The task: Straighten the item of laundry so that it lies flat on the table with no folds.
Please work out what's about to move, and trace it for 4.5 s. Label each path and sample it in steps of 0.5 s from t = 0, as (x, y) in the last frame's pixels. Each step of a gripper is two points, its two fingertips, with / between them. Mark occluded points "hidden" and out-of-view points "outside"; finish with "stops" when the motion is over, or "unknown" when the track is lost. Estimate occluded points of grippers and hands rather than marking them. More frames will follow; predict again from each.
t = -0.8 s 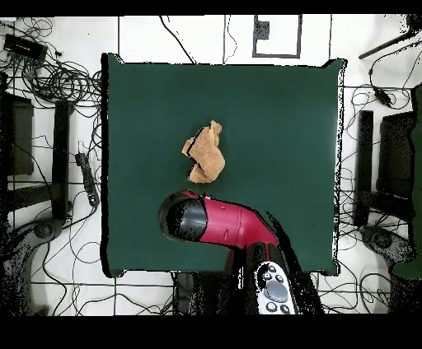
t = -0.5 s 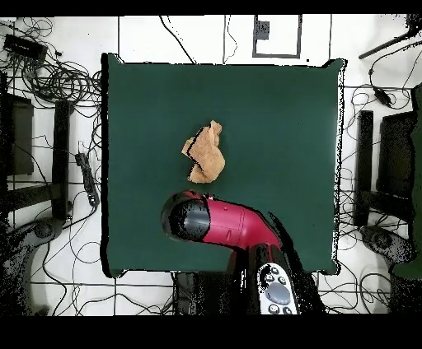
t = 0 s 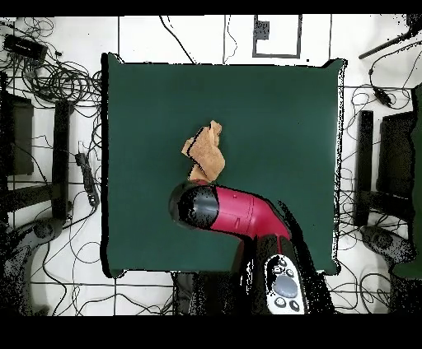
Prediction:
gripper: (195, 190)/(209, 191) (199, 175)/(213, 176) (200, 169)/(214, 169) (200, 172)/(213, 173) (202, 174)/(216, 175) (199, 176)/(212, 177) (196, 175)/(209, 176) (197, 173)/(210, 174) (196, 171)/(209, 172) (195, 170)/(208, 171)

